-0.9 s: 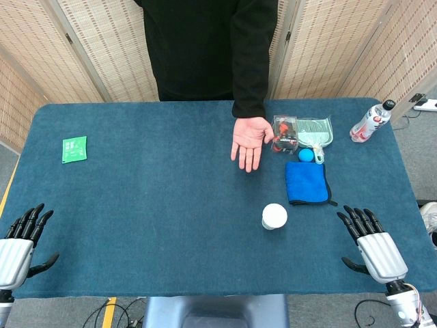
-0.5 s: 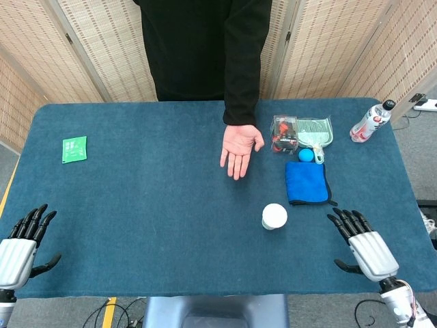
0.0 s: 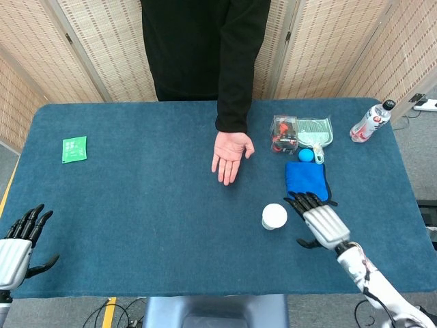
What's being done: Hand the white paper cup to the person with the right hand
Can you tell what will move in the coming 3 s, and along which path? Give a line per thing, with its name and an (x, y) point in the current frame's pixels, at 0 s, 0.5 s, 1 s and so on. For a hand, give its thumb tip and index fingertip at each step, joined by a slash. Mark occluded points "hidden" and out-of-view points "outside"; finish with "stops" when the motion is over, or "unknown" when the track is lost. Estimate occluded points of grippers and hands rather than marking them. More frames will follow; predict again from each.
white paper cup: (274, 217) (274, 217) (262, 203) (246, 183) (231, 165) (228, 160) (234, 155)
left robot hand: (59, 256)/(53, 211) (53, 255)/(45, 210) (53, 254)/(44, 209) (51, 252)/(42, 208) (49, 251)/(40, 206) (50, 250)/(41, 206) (56, 253)/(49, 209)
right robot hand: (297, 240)/(284, 198) (270, 230)/(257, 193) (258, 210)/(250, 185) (242, 187)/(237, 169) (226, 174)/(219, 153) (235, 185)/(221, 145) (298, 217)/(290, 176)

